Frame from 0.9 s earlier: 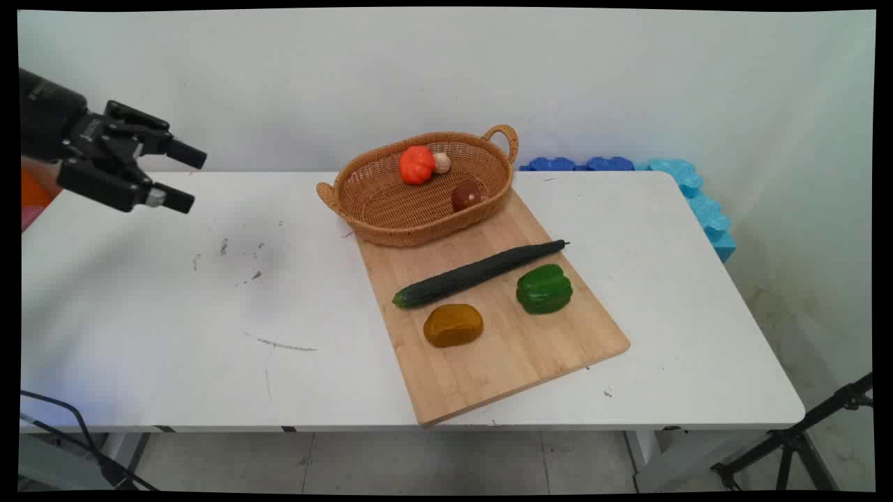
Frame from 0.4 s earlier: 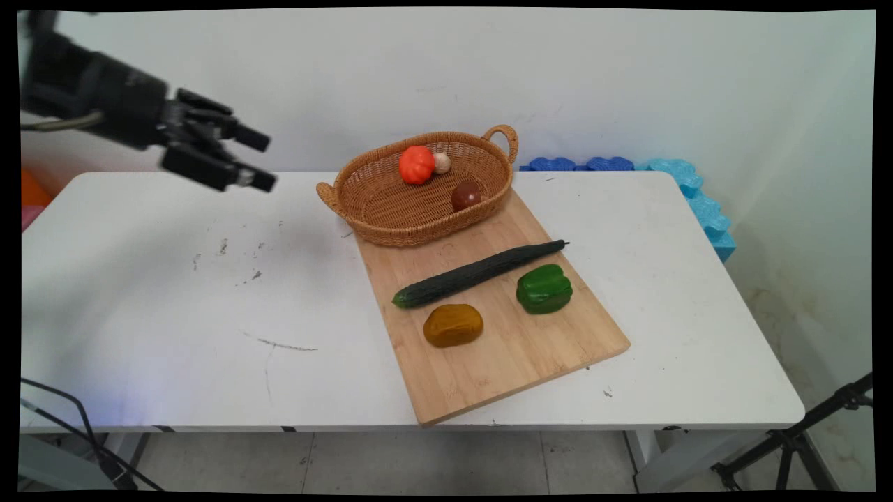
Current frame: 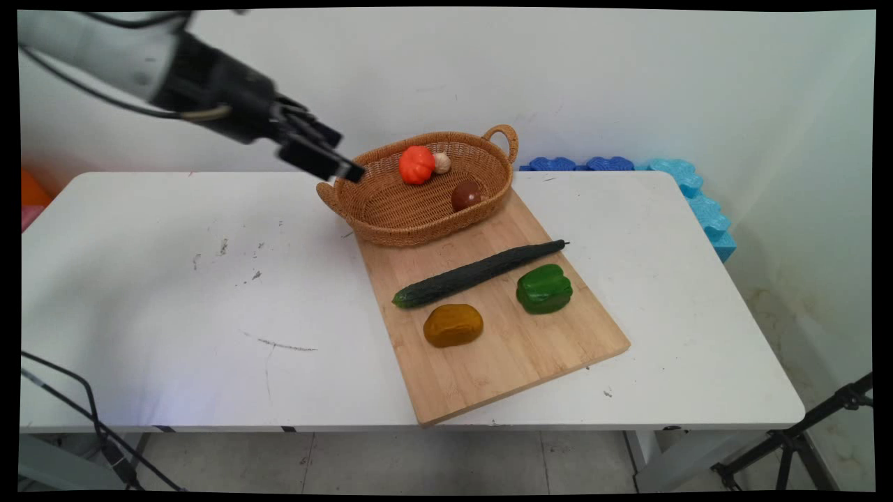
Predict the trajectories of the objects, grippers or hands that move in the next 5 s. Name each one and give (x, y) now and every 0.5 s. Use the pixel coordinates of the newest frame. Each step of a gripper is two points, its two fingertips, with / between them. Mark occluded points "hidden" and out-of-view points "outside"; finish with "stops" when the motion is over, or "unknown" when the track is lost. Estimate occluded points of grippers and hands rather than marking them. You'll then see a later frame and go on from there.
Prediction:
dark green cucumber: (476, 273) (476, 273) (476, 273) (476, 273) (476, 273) (478, 265) (481, 255) (460, 197) (440, 139) (402, 140) (377, 159)
robot gripper: (363, 176)/(339, 139) (433, 210)/(398, 169) (466, 245)/(431, 202) (483, 268)/(451, 226) (487, 278)/(463, 244) (488, 270)/(470, 246) (488, 259)/(476, 244) (465, 199)/(454, 185) (443, 139)/(431, 125) (407, 139)/(397, 126) (388, 156)/(377, 145)

